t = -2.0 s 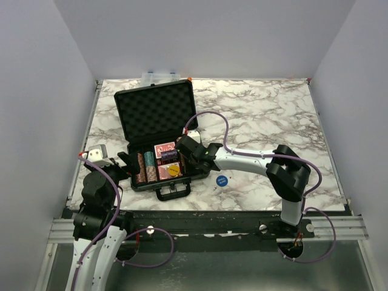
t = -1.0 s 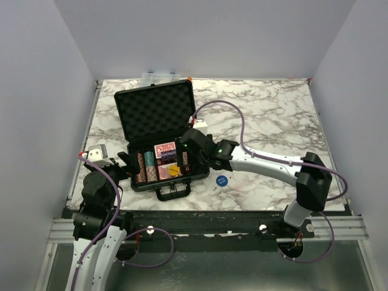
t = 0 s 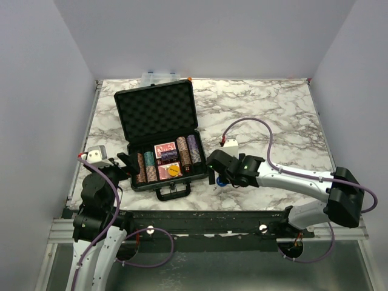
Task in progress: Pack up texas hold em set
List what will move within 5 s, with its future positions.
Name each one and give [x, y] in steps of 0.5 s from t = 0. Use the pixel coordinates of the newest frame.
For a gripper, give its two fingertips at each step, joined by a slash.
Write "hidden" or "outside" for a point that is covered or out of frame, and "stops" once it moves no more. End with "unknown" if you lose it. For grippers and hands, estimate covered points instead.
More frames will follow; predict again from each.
robot's left gripper: [113, 157]/[135, 153] [128, 155]/[148, 155] [161, 155]/[177, 159] [194, 165]/[208, 171] [220, 172]/[234, 179] [219, 176]/[232, 184] [216, 178]/[228, 185] stops
robot's right gripper: [213, 177]/[234, 174] [218, 173]/[239, 171] [241, 144]/[262, 151] [261, 125]/[281, 137] [293, 114]/[313, 130] [296, 115]/[317, 130] [295, 115]/[316, 130] [291, 116]/[312, 129] [289, 116]/[310, 129] [287, 117]/[309, 130] [286, 118]/[308, 131]

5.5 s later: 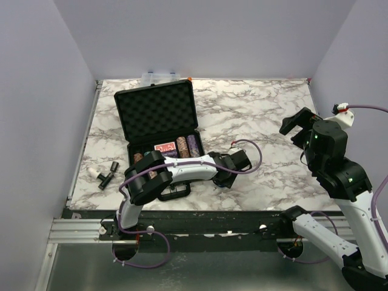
robot's left gripper: [219, 180]/[227, 184] [217, 183]/[225, 188] [215, 184]/[224, 189] [215, 181]/[224, 186] [211, 179]/[220, 184] [197, 174]/[206, 178] [178, 168]/[188, 170] [170, 165]/[180, 167] stops
robot's right gripper: [286, 119]/[307, 131] [286, 119]/[307, 131] [284, 118]/[305, 131] [284, 119]/[305, 132] [282, 120]/[303, 133] [281, 121]/[302, 134] [278, 123]/[299, 135] [276, 124]/[297, 135] [275, 125]/[296, 136] stops

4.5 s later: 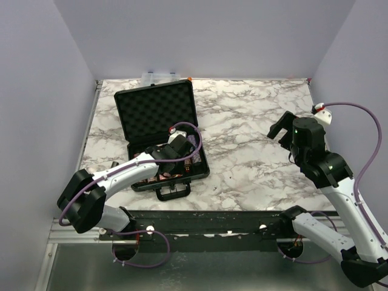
blue small blind button: hidden hidden hidden hidden [172, 171] [172, 171] [172, 171] [175, 169] [180, 166] [185, 161] [186, 158]
robot's left gripper: [169, 167]/[178, 168] [169, 167]/[178, 168] [168, 168]/[178, 169] [163, 164]/[181, 167] [156, 160]/[176, 163] [138, 162]/[161, 167] [135, 161]/[158, 166] [135, 161]/[158, 166] [135, 161]/[158, 166] [135, 161]/[158, 165] [129, 147]/[154, 149]
robot's right gripper: [274, 126]/[295, 137] [273, 126]/[294, 137] [273, 126]/[294, 137] [270, 128]/[291, 139] [242, 139]/[262, 143] [215, 164]/[231, 164] [205, 173]/[219, 177] [202, 171]/[211, 175] [207, 168]/[212, 170] [215, 150]/[220, 151] [214, 138]/[230, 139]

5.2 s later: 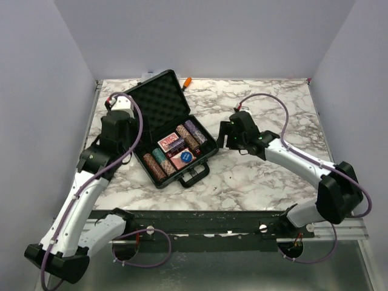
black poker case: [162, 129] [162, 129] [162, 129] [162, 129] [162, 129] [163, 129] [163, 129] [164, 129] [166, 131] [168, 133] [171, 137]
robot's left gripper: [123, 132]/[147, 130] [106, 105]/[127, 97] [95, 92]/[107, 80] [98, 93]/[103, 85] [102, 98]/[103, 96] [106, 102]/[106, 102] [109, 102]/[109, 102] [114, 102]/[114, 102] [121, 107]/[121, 107] [128, 111]/[128, 111] [135, 114]/[135, 114]
robot's right gripper: [218, 142]/[234, 143] [223, 166]/[238, 168] [223, 172]/[235, 174] [222, 173]/[233, 175] [222, 174]/[232, 175] [222, 174]/[232, 175] [219, 174]/[228, 176] [210, 169]/[219, 172] [195, 150]/[202, 154] [177, 116]/[179, 118] [175, 116]/[176, 117]

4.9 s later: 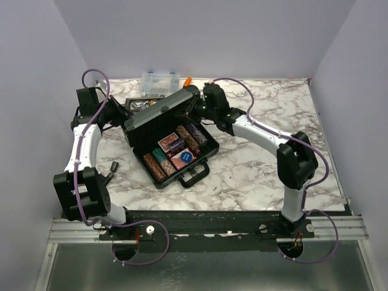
black poker case: [171, 136] [173, 144] [175, 148] stops
robot's left gripper: [134, 114]/[134, 114] [140, 117]/[140, 117] [145, 121]/[145, 121] [155, 132]/[161, 131] [171, 157]/[175, 157] [170, 162]/[174, 162] [170, 162]/[174, 162] [174, 161]/[180, 161] [181, 158]/[185, 158] [185, 157]/[189, 157] [185, 159]/[186, 158]
robot's right gripper: [174, 115]/[175, 117] [186, 131]/[187, 132] [203, 153]/[205, 154] [209, 144]/[216, 146] [195, 133]/[201, 135] [193, 141]/[199, 142] [192, 140]/[197, 142] [193, 141]/[199, 142] [200, 145]/[208, 147] [208, 152]/[216, 153] [208, 162]/[212, 163]

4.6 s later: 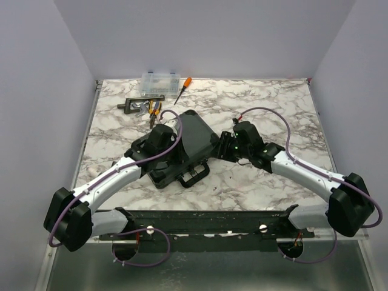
robot's left gripper: [185, 158]/[188, 158] [184, 159]/[186, 159] [181, 161]/[182, 161] [178, 164]/[179, 164] stops
robot's right gripper: [209, 155]/[217, 156] [207, 163]/[211, 164] [202, 176]/[204, 177] [202, 184]/[202, 184] [200, 184]/[200, 184] [195, 177]/[195, 177] [191, 170]/[191, 170] [191, 170]/[191, 170] [191, 170]/[192, 170] [188, 168]/[192, 169] [188, 165]/[193, 166]

